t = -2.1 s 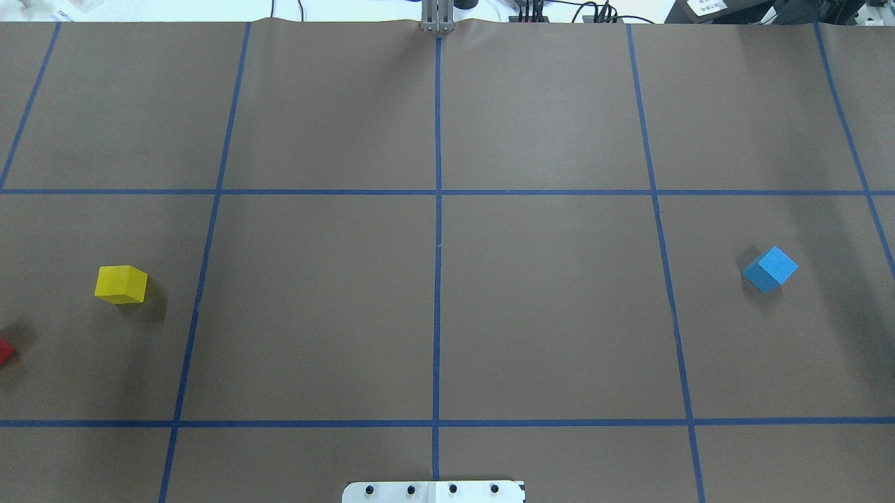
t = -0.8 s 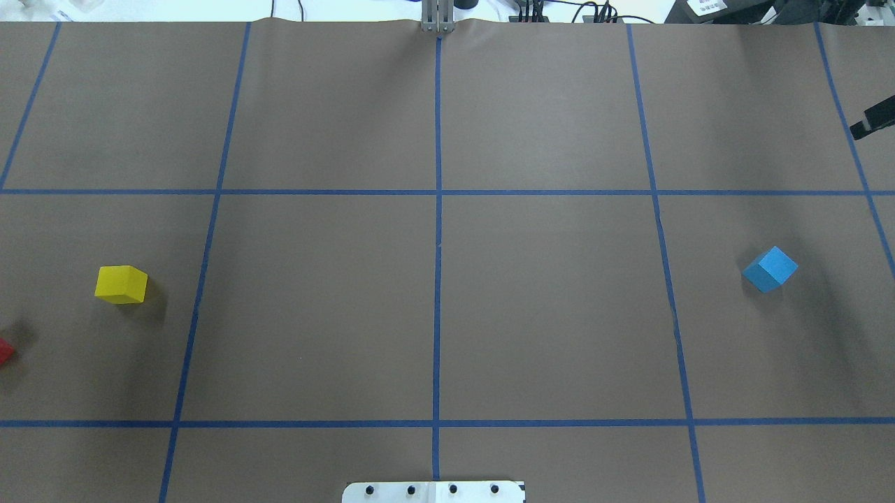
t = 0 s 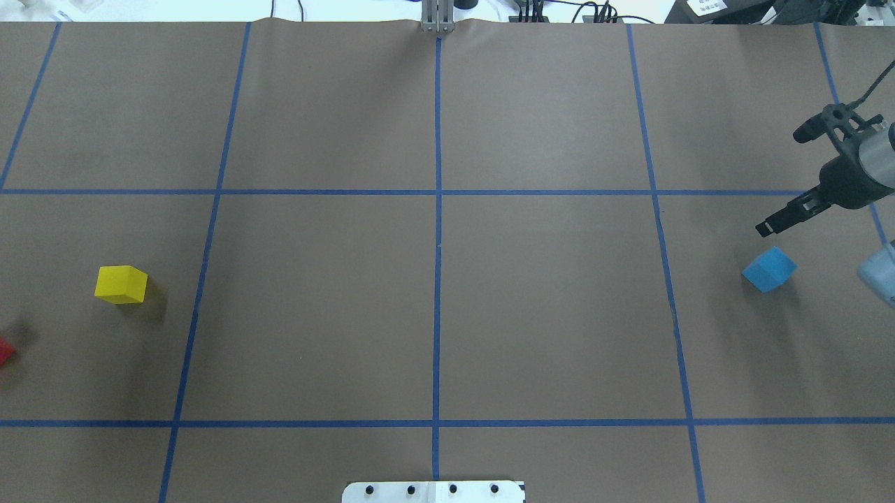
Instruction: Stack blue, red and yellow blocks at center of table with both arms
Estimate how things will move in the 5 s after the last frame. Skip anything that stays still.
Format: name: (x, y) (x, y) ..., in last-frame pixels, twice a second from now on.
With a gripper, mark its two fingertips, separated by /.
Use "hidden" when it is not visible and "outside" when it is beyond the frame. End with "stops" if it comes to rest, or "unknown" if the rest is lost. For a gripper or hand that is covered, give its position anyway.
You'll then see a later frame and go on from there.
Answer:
blue block: (769, 268) (769, 268) (769, 268) (769, 265) (732, 224) (649, 177) (571, 196) (493, 216) (439, 232) stops
robot's right gripper: (759, 228)/(794, 208) (757, 260)/(792, 238) (750, 273)/(783, 250) (751, 274)/(774, 258) (741, 239)/(761, 228) (609, 164)/(636, 158) (464, 186)/(493, 186) (429, 217)/(457, 217) (424, 229)/(452, 228) (415, 228)/(459, 227) (412, 190)/(464, 191)

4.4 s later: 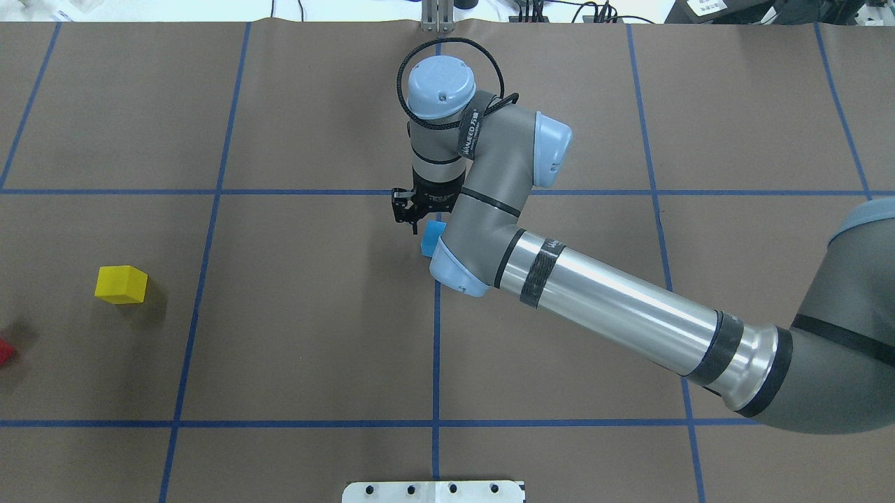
red block: (1, 351) (1, 351) (1, 351) (1, 351) (1, 351) (1, 351) (1, 351) (1, 351) (2, 349) (4, 344) (39, 319)
robot's left gripper: outside outside outside outside outside outside outside outside outside outside outside/(15, 331)
robot's right gripper: (420, 230)/(455, 229) (410, 204)/(461, 204) (450, 134)/(505, 140) (538, 111)/(592, 114) (581, 112)/(633, 112) (589, 116)/(641, 115) stops

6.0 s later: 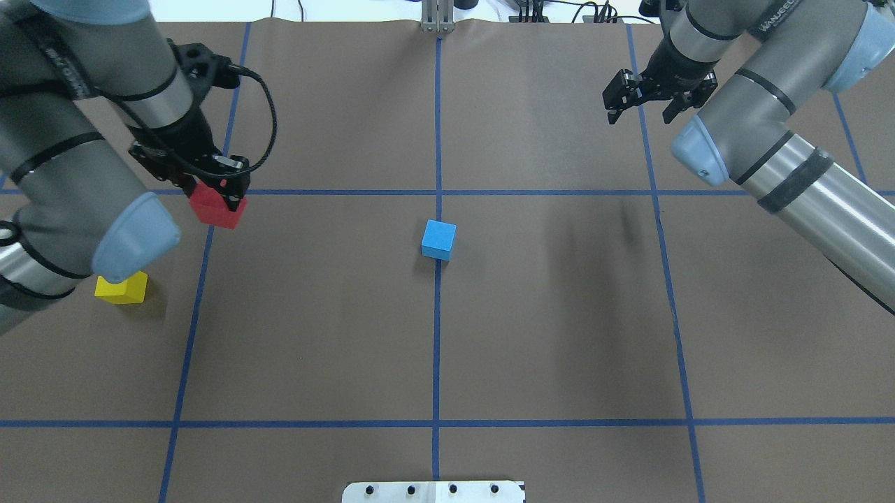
red block: (218, 205) (327, 205) (404, 210) (420, 220) (431, 224) (434, 225) stops
robot's left gripper: (200, 199)/(234, 207) (347, 206)/(380, 210) (393, 209)/(424, 213) (410, 222)/(441, 228) (419, 224)/(449, 230) (420, 224)/(450, 230) (422, 224)/(451, 230) (424, 223)/(454, 229) (425, 226)/(458, 232) (420, 225)/(473, 233) (411, 208)/(466, 213)
robot's right gripper: (610, 121)/(660, 120) (687, 106)/(738, 102) (750, 110)/(801, 105) (761, 116)/(811, 111) (762, 117)/(813, 112) (762, 117)/(813, 112) (762, 117)/(812, 112) (762, 117)/(813, 112) (762, 117)/(813, 112) (764, 114)/(814, 110) (766, 109)/(817, 105)

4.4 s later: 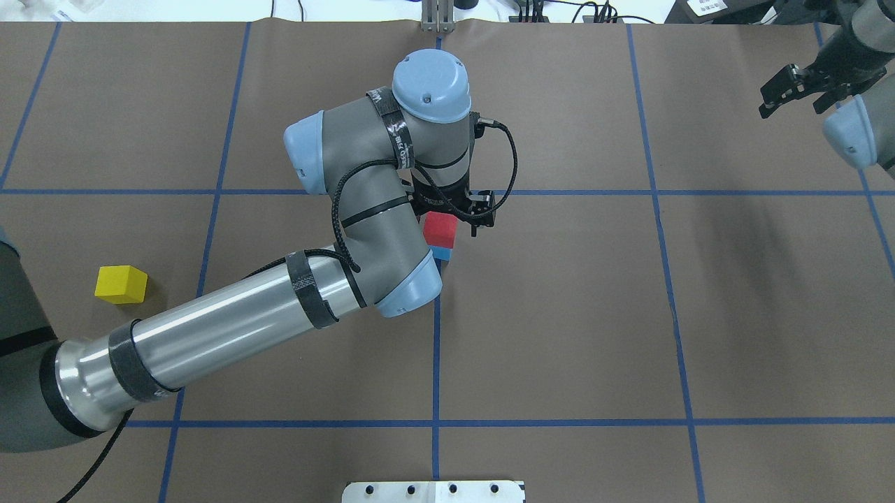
robot's left gripper: (420, 225)/(473, 233) (420, 216)/(475, 222) (307, 211)/(367, 215) (146, 256)/(208, 262) (74, 291)/(136, 292) (88, 287)/(146, 288) (88, 280)/(144, 285) (84, 279)/(140, 285) (93, 276)/(148, 281) (97, 276)/(148, 282) (109, 278)/(140, 281)

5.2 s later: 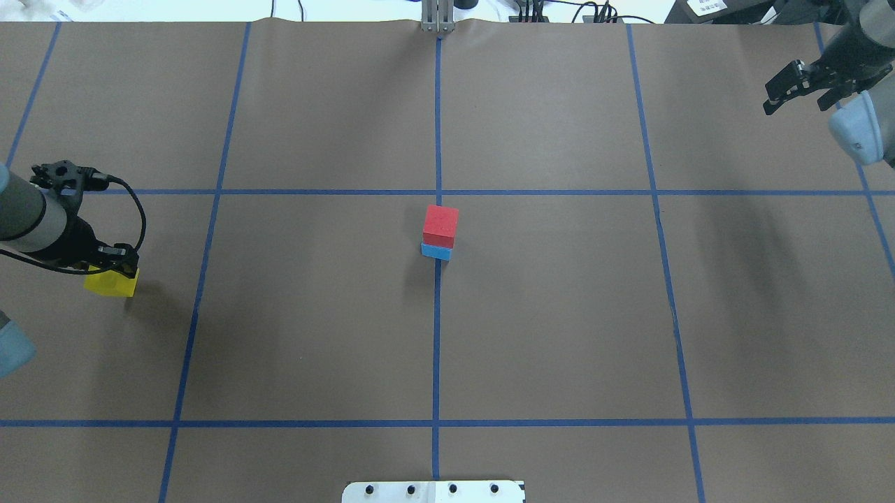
yellow block: (112, 278) (127, 241) (263, 184) (372, 175) (412, 179) (424, 190) (436, 201) (438, 206) stops
robot's left gripper: (104, 273)/(134, 276) (105, 232)/(139, 232) (253, 178)/(287, 180) (368, 162)/(402, 166) (412, 185)/(444, 190) (420, 196)/(452, 200) (423, 198)/(454, 201) (424, 203)/(456, 206) (424, 204)/(456, 208) (417, 201)/(473, 206) (415, 191)/(472, 195)

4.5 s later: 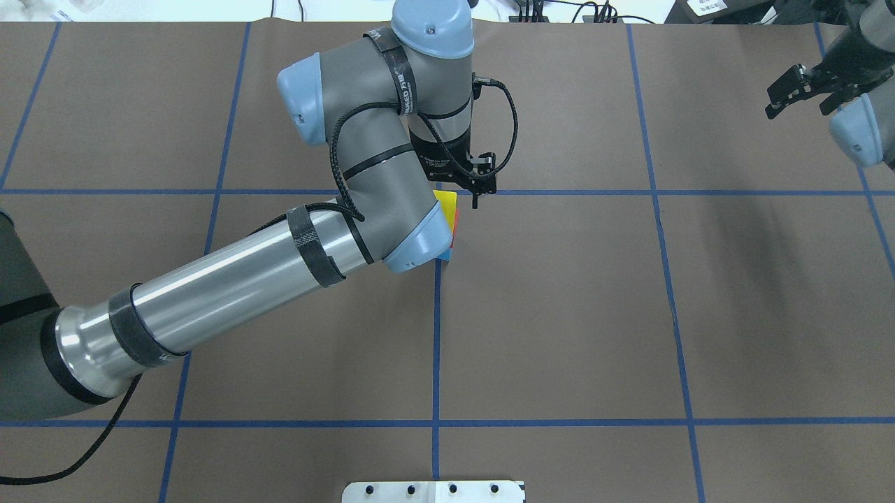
robot's left gripper: (417, 201)/(473, 206) (415, 190)/(472, 193) (304, 178)/(364, 184) (63, 145)/(121, 165) outside outside outside outside outside stops
robot's right gripper: (770, 115)/(821, 111) (770, 115)/(821, 110) (778, 111)/(830, 103) (803, 127)/(855, 117) (869, 135)/outside outside outside outside outside outside outside

